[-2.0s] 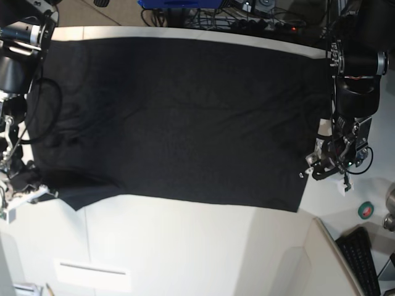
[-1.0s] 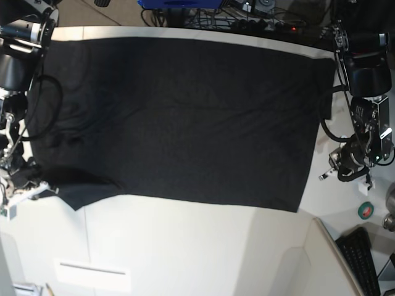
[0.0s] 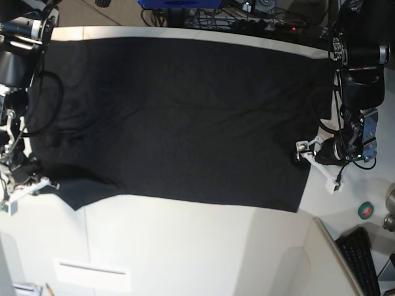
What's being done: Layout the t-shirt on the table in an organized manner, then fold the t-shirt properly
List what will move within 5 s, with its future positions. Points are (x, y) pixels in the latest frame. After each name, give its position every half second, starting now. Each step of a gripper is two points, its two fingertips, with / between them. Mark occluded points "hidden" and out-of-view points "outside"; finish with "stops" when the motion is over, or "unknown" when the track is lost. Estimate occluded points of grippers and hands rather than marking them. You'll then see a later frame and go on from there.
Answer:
black t-shirt: (176, 121) (176, 121) (175, 112) (174, 108) (173, 108) (173, 108) (173, 108) (173, 109) (178, 117) (181, 126) (178, 121)
robot's left gripper: (317, 159)/(291, 162) (300, 158)/(299, 158) (321, 139)/(320, 139) (321, 112)/(314, 111) (353, 154)/(329, 155) (323, 162)/(300, 163) (320, 158)/(298, 160) (306, 160)/(302, 160) (305, 202)/(304, 202) (308, 226)/(306, 227) (298, 200)/(297, 200)
robot's right gripper: (35, 195)/(34, 195) (34, 196)/(34, 195) (34, 196)/(34, 195) (34, 195)/(34, 195) (35, 193)/(35, 193) (36, 193)/(35, 193) (36, 194)/(35, 193) (35, 193)/(35, 193) (35, 207)/(35, 207) (33, 219)/(33, 219) (30, 193)/(30, 193)

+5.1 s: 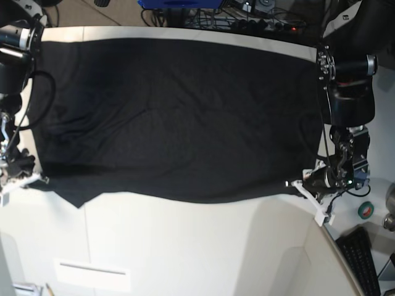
black t-shirt: (177, 120) (174, 111) (174, 103) (174, 95) (174, 90) (174, 89) (174, 88) (174, 88) (174, 88) (166, 114) (164, 118)
robot's left gripper: (299, 194)/(297, 194) (316, 178)/(314, 177) (326, 141)/(324, 141) (334, 124)/(332, 124) (333, 109)/(331, 109) (331, 107)/(329, 107) (329, 100)/(328, 99) (344, 105)/(323, 102) (321, 107)/(321, 107) (299, 129)/(299, 129) (327, 152)/(327, 152)
robot's right gripper: (26, 189)/(25, 189) (24, 161)/(24, 161) (28, 120)/(27, 119) (29, 97)/(28, 97) (29, 82)/(29, 82) (40, 64)/(39, 63) (43, 62)/(43, 61) (54, 62)/(36, 57) (51, 94)/(51, 94) (47, 116)/(47, 115) (37, 140)/(37, 140)

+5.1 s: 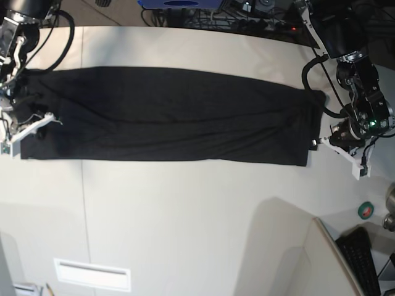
black t-shirt: (164, 117) (164, 117) (164, 117) (184, 116) (181, 115) (164, 114) (160, 114) stops
robot's left gripper: (333, 149)/(333, 149) (326, 120)/(303, 127) (301, 122)/(298, 123) (336, 133)/(334, 133) (279, 127)/(276, 126) (213, 122)/(210, 121) (198, 123)/(195, 121) (194, 121)/(191, 119) (174, 115)/(155, 95) (206, 130)/(206, 130) (245, 104)/(245, 104)
robot's right gripper: (39, 141)/(39, 141) (40, 138)/(40, 137) (41, 135)/(40, 135) (41, 129)/(41, 129) (42, 129)/(41, 129) (41, 129)/(41, 129) (42, 130)/(41, 129) (41, 130)/(40, 130) (41, 130)/(41, 130) (42, 130)/(41, 130) (55, 143)/(43, 137)

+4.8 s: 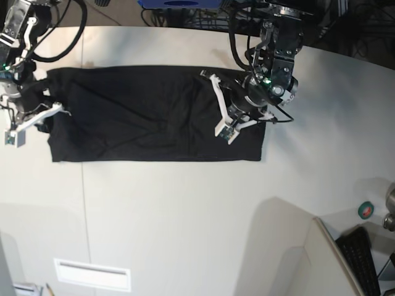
black t-shirt: (157, 114) (157, 114) (157, 114) (158, 115) (154, 117) (144, 122) (158, 120) (171, 118) (175, 118) stops
robot's left gripper: (220, 109)/(220, 109) (316, 110)/(315, 110) (293, 129)/(293, 129) (265, 132)/(265, 132) (248, 136)/(248, 136) (213, 141)/(213, 141) (208, 136)/(208, 136) (214, 135)/(214, 135) (221, 134)/(221, 134) (307, 111)/(307, 111) (344, 104)/(344, 104)
robot's right gripper: (45, 134)/(45, 134) (26, 138)/(14, 125) (66, 124)/(52, 116) (84, 125)/(71, 119) (69, 126)/(67, 125) (71, 138)/(69, 137) (138, 136)/(135, 135) (186, 137)/(183, 136) (197, 132)/(194, 132) (201, 131)/(183, 129) (162, 153)/(151, 152)

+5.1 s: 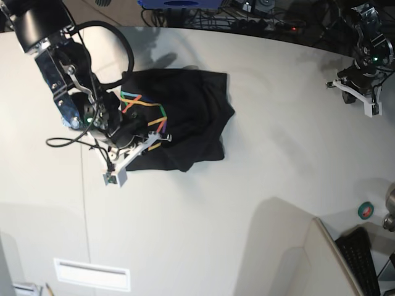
robot's left gripper: (345, 103)/(345, 103) (343, 103)/(343, 103) (348, 103)/(348, 103) (354, 97)/(354, 97) (355, 98)/(355, 98) (354, 97)/(354, 98) (343, 104)/(343, 104) (234, 100)/(234, 100) (222, 95)/(222, 95) (231, 97)/(231, 97) (234, 97)/(234, 97)
robot's right gripper: (144, 155)/(143, 155) (173, 151)/(172, 151) (185, 162)/(184, 162) (184, 96)/(184, 97) (211, 102)/(211, 102) (224, 106)/(224, 106) (243, 109)/(242, 110) (135, 96)/(134, 96) (120, 94)/(120, 94) (139, 104)/(139, 104) (134, 90)/(133, 90)

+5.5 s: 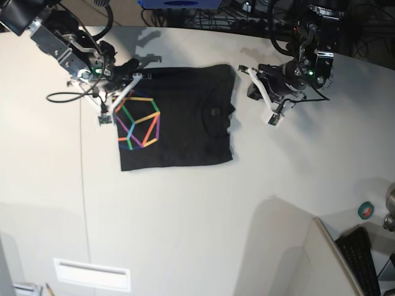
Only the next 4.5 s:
black t-shirt: (175, 117) (173, 116) (173, 116) (175, 115) (176, 115) (188, 120) (186, 115) (171, 105) (166, 105) (168, 107)
robot's left gripper: (247, 96)/(247, 96) (275, 133)/(275, 133) (240, 119)/(220, 121) (226, 124)/(205, 126) (218, 123)/(202, 127) (225, 145)/(222, 144) (200, 150)/(200, 146) (159, 140)/(159, 136) (160, 139)/(160, 135) (152, 184)/(150, 154)
robot's right gripper: (118, 97)/(117, 97) (134, 105)/(133, 105) (110, 108)/(109, 108) (108, 107)/(108, 107) (108, 107)/(108, 107) (64, 124)/(64, 123) (64, 112)/(64, 112) (69, 113)/(68, 113) stops

